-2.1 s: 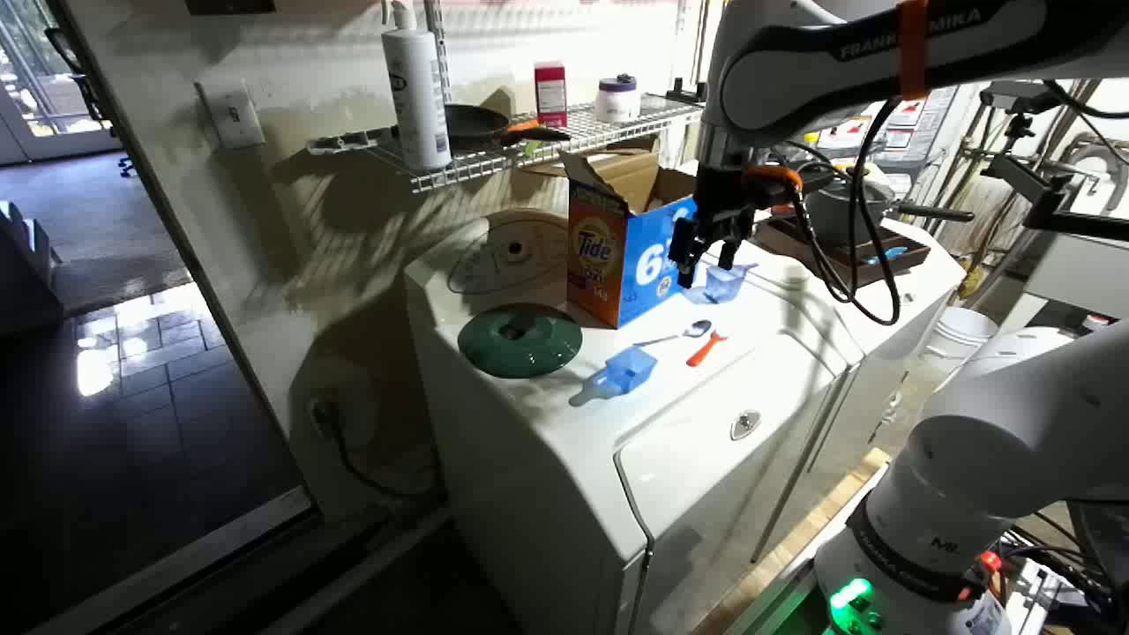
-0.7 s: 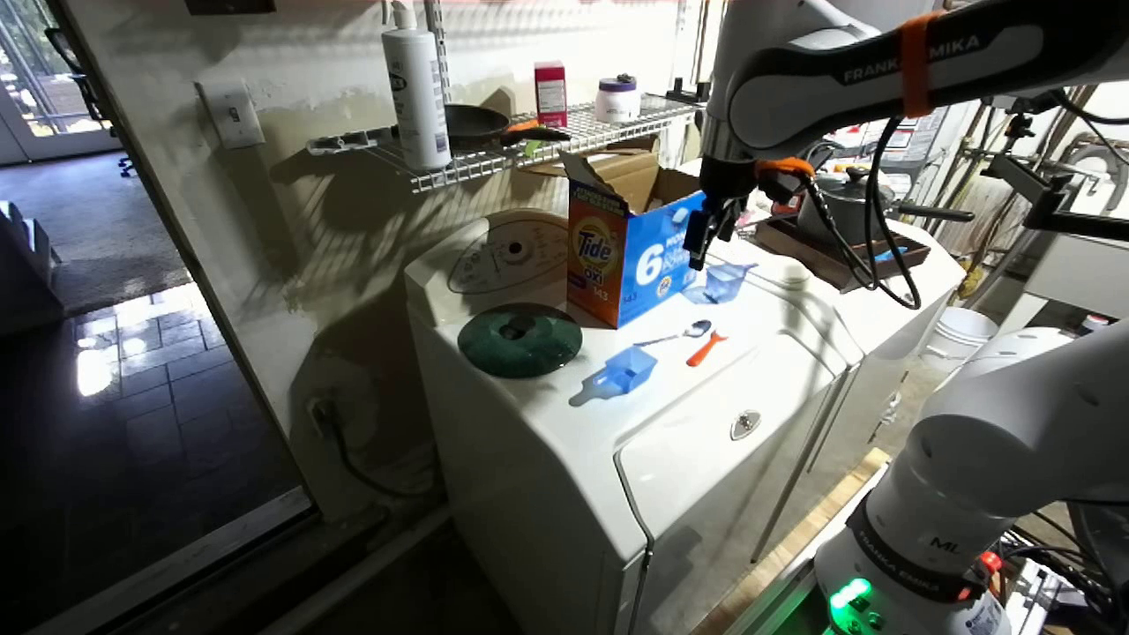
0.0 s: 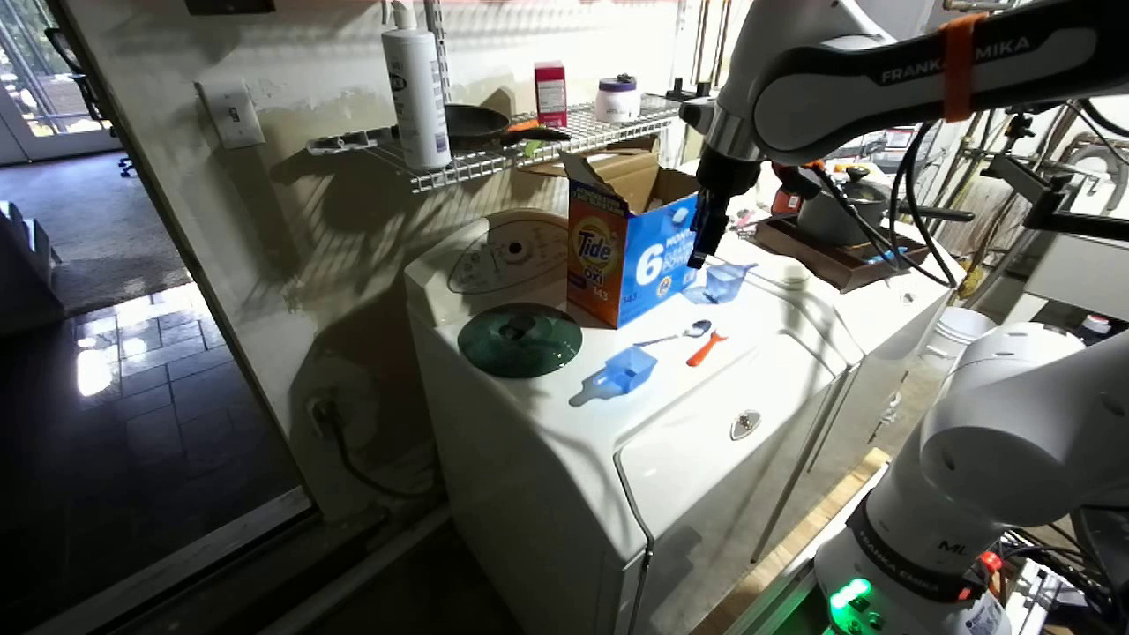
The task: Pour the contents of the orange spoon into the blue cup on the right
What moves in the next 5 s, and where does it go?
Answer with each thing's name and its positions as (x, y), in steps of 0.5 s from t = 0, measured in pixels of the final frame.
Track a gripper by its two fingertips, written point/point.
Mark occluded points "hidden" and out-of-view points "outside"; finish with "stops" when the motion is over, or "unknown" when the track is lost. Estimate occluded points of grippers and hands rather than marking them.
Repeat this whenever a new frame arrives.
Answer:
gripper: (696, 231)/(694, 264) (695, 239)/(701, 274) (688, 244)/(701, 279) (685, 268)/(716, 299) (680, 269)/(713, 299) (685, 290)/(717, 321) (686, 293)/(718, 324) (681, 311)/(721, 336) (692, 327)/(735, 346) (693, 331)/(735, 349) (688, 341)/(721, 355)

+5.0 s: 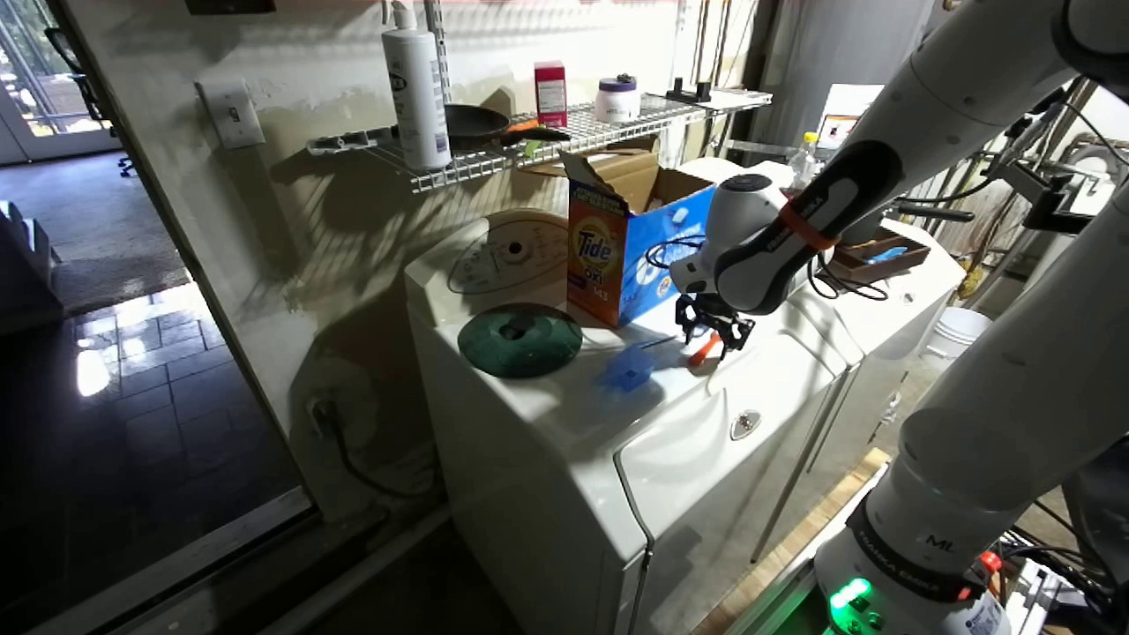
orange spoon: (706, 349) (705, 349) (702, 347) (700, 347) (712, 346) (724, 333) (731, 313) (739, 292) (739, 289) stops
gripper: (688, 341)/(721, 355) (688, 344)/(722, 358) (696, 344)/(708, 349) (697, 343)/(705, 347) (705, 343)/(714, 346) (729, 336)/(737, 340) (738, 311)/(747, 314) (736, 290)/(745, 293) (734, 289)/(742, 292) stops

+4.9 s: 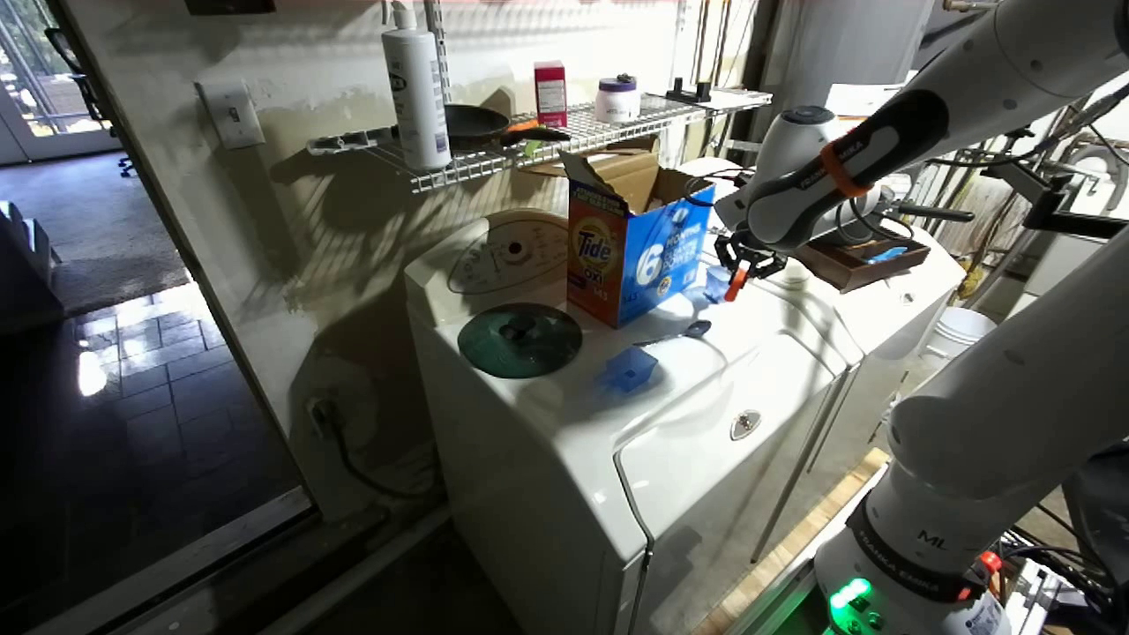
orange spoon: (737, 282) (732, 273) (729, 268) (728, 264) (727, 260) (727, 255) (725, 251) stops
gripper: (731, 282)/(740, 285) (724, 274)/(733, 277) (721, 270)/(730, 274) (720, 270)/(728, 273) (717, 267)/(725, 271) (717, 263)/(725, 268) (716, 261)/(723, 266) stops

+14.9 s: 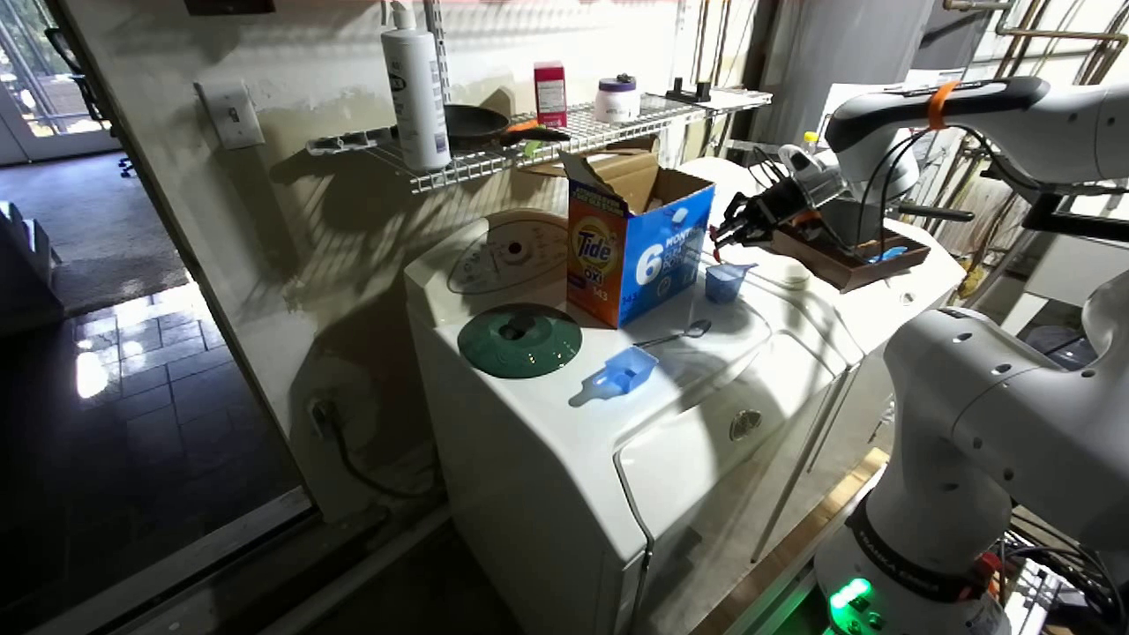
orange spoon: (716, 243) (716, 242) (714, 238) (714, 236) (713, 238) (715, 247) (719, 257) (725, 267) (731, 280) (731, 295) (721, 315)
gripper: (711, 243)/(716, 249) (711, 240)/(715, 247) (711, 235)/(715, 242) (709, 234)/(713, 241) (707, 236)/(712, 242) (708, 246)/(713, 252) (713, 254)/(718, 259) (721, 270)/(727, 275) (728, 281)/(735, 286) (730, 293)/(738, 297) (722, 311)/(730, 315)

